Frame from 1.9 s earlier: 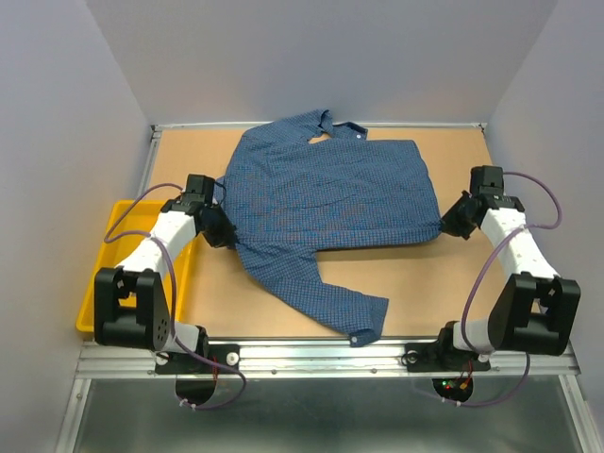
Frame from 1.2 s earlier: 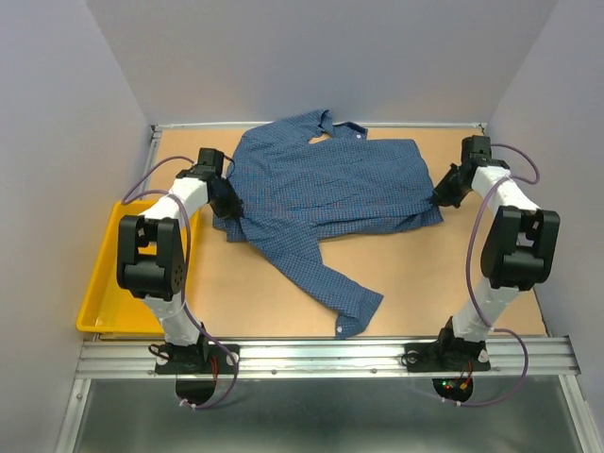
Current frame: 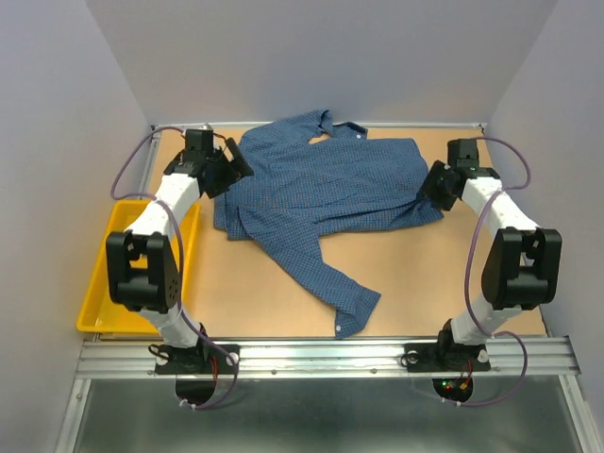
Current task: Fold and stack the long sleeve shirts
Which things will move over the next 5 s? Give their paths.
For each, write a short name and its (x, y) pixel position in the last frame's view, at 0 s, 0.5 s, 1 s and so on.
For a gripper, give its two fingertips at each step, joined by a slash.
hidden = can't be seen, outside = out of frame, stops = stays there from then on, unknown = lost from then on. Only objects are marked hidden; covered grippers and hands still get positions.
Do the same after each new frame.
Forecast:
robot's left gripper: (228, 188)/(252, 173) (232, 221)/(251, 208) (235, 224)/(254, 212) (235, 220)/(253, 207) (235, 217)/(252, 204) (231, 220)/(251, 206) (223, 218)/(245, 203) (215, 225)/(239, 212) (215, 230)/(239, 216) stops
robot's right gripper: (419, 197)/(431, 205) (406, 212)/(415, 218) (413, 220)/(417, 222) (433, 215)/(433, 215) (477, 208)/(485, 214) (423, 217)/(435, 229) (348, 229)/(367, 232) (336, 280)/(356, 273) (348, 294)/(371, 287) (370, 266)/(388, 266) (368, 250)/(385, 253)

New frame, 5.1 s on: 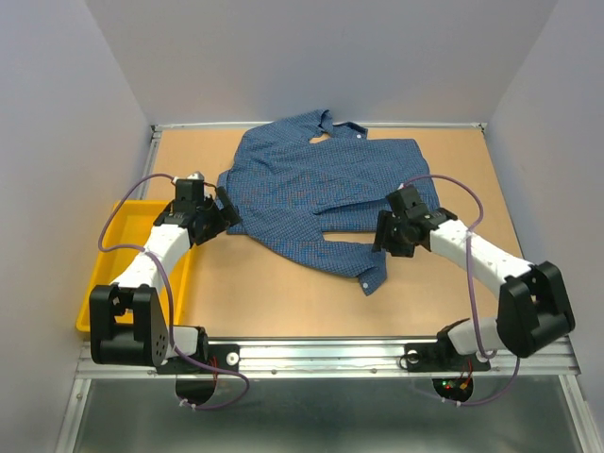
blue checked long sleeve shirt: (327, 195) (327, 195) (327, 193) (327, 184) (327, 180) (327, 182) (327, 184) (327, 188) stops
robot's left gripper: (216, 233)/(240, 220) (216, 236)/(240, 223) (216, 237)/(240, 224) (216, 237)/(240, 224) (219, 235)/(243, 222) (232, 217)/(254, 205) (251, 222)/(268, 212) (240, 234)/(255, 221) (246, 219)/(267, 206) (251, 237)/(268, 223) (247, 243)/(263, 229)
robot's right gripper: (373, 250)/(390, 253) (373, 251)/(389, 254) (375, 247)/(375, 247) (360, 167)/(360, 167) (335, 82)/(335, 82) (353, 124)/(377, 126) (421, 210)/(428, 216) (445, 225)/(449, 231) (376, 169)/(383, 174) (354, 196)/(360, 200) (418, 196)/(422, 201)

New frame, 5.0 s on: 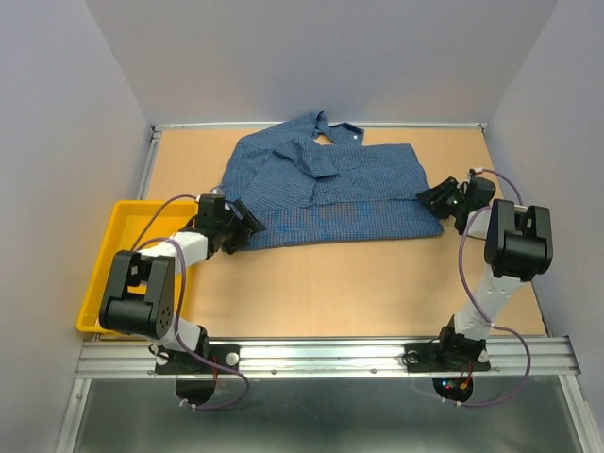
robot's left gripper: (247, 242)/(264, 228) (235, 247)/(258, 232) (231, 229)/(256, 216) (230, 226)/(255, 214) (229, 229)/(254, 218) (229, 231)/(254, 219) (225, 229)/(250, 217) (227, 234)/(252, 221) (233, 237)/(257, 225) (237, 240)/(260, 228) (239, 238)/(262, 225)
robot's right gripper: (416, 195)/(421, 201) (385, 169)/(399, 172) (337, 170)/(350, 182) (324, 169)/(334, 182) (325, 170)/(328, 172) (319, 168)/(319, 168) (305, 234)/(313, 224) (311, 224)/(329, 222) (313, 240)/(326, 253) (303, 235)/(311, 248) (305, 240)/(313, 254)

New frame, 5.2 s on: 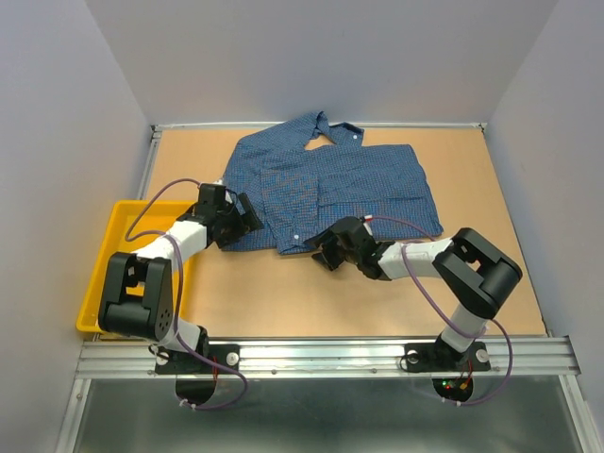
robot's left gripper: (239, 238)/(263, 226) (240, 238)/(263, 226) (239, 240)/(262, 228) (238, 240)/(262, 228) (238, 240)/(261, 228) (238, 240)/(261, 228) (238, 240)/(261, 228) (242, 218)/(265, 204) (270, 203)/(287, 193) (254, 208)/(269, 198) (259, 190)/(275, 180)
robot's right gripper: (306, 241)/(313, 253) (309, 245)/(310, 248) (316, 235)/(316, 235) (361, 226)/(361, 226) (389, 212)/(389, 212) (396, 202)/(396, 202) (396, 192)/(397, 193) (386, 171)/(406, 178) (368, 169)/(382, 178) (382, 184)/(394, 194) (317, 155)/(328, 162)

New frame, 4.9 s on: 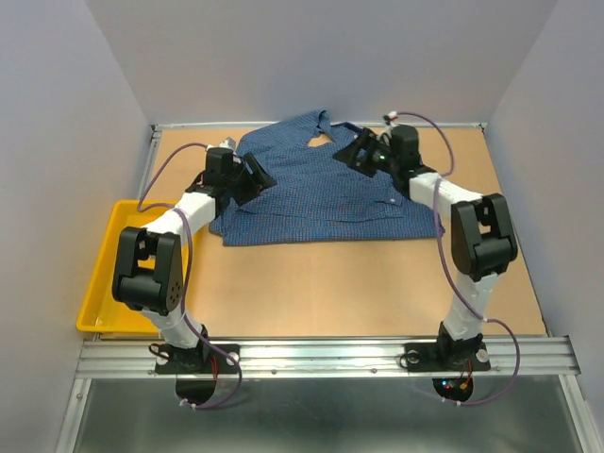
blue checked long sleeve shirt: (327, 189) (327, 189) (327, 189) (327, 190) (331, 201) (336, 218) (338, 229) (338, 229) (338, 229) (338, 229) (333, 232)
robot's left gripper: (258, 194)/(274, 182) (263, 210)/(274, 201) (258, 213)/(266, 205) (255, 205)/(274, 194) (259, 234)/(276, 228) (258, 279)/(279, 272) (241, 191)/(268, 182) (245, 187)/(268, 183) (254, 183)/(262, 182) (254, 187)/(256, 187) (253, 192)/(254, 191)
robot's right gripper: (334, 156)/(346, 164) (279, 184)/(290, 192) (322, 159)/(332, 169) (365, 164)/(381, 167) (377, 228)/(387, 228) (394, 282)/(407, 284) (413, 213)/(434, 221) (424, 187)/(442, 194) (408, 188)/(425, 189) (408, 192)/(408, 192) (382, 217)/(383, 217)

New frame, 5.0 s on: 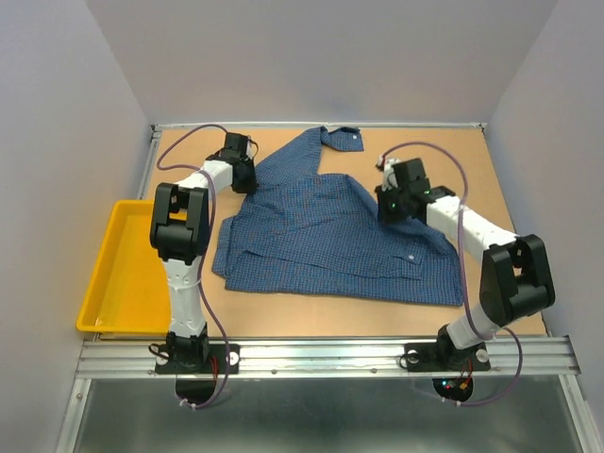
robot's left gripper: (253, 192)/(254, 191) (251, 194)/(252, 194) (251, 195)/(252, 195) (251, 195)/(252, 195) (251, 195)/(252, 195) (249, 195)/(250, 194) (246, 191)/(247, 191) (239, 186)/(258, 181) (246, 180)/(264, 177) (254, 179)/(266, 177) (259, 176)/(263, 176)
robot's right gripper: (382, 218)/(383, 217) (375, 214)/(391, 213) (395, 229)/(407, 233) (391, 239)/(401, 245) (393, 237)/(393, 237) (420, 168)/(420, 168) (434, 170)/(444, 172) (430, 165)/(450, 170) (430, 171)/(449, 176) (425, 172)/(443, 176) (423, 171)/(432, 173)

